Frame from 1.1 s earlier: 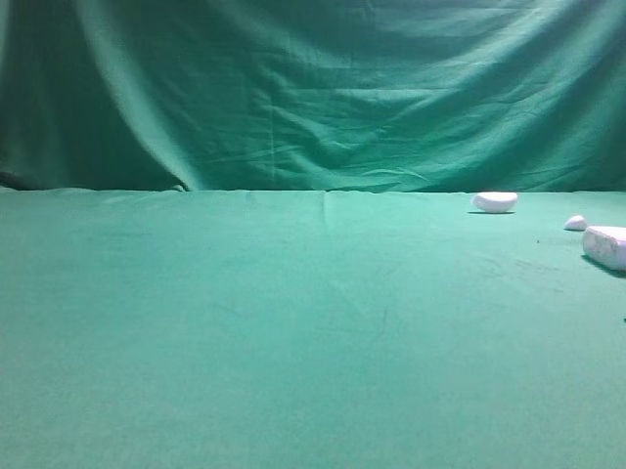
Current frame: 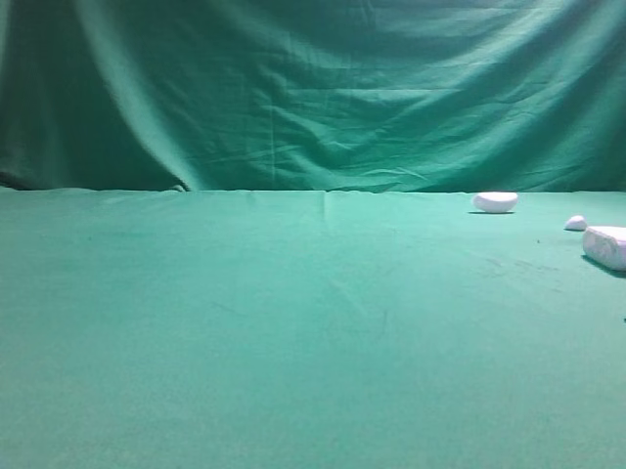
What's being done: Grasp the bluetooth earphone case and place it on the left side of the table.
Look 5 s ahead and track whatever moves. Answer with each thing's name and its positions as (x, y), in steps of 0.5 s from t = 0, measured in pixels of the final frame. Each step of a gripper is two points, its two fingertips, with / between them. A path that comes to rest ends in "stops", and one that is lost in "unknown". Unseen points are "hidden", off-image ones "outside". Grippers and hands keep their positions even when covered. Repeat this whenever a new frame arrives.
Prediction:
white earphone case: (610, 247) (610, 247) (610, 247) (610, 245) (606, 233) (603, 221) (566, 213) (348, 222) (129, 231) (42, 238) (42, 239)
black robot gripper: outside outside outside outside outside outside (543, 227)/(591, 219) (321, 237)/(380, 229) (98, 247)/(169, 239) (10, 142)/(100, 147) outside

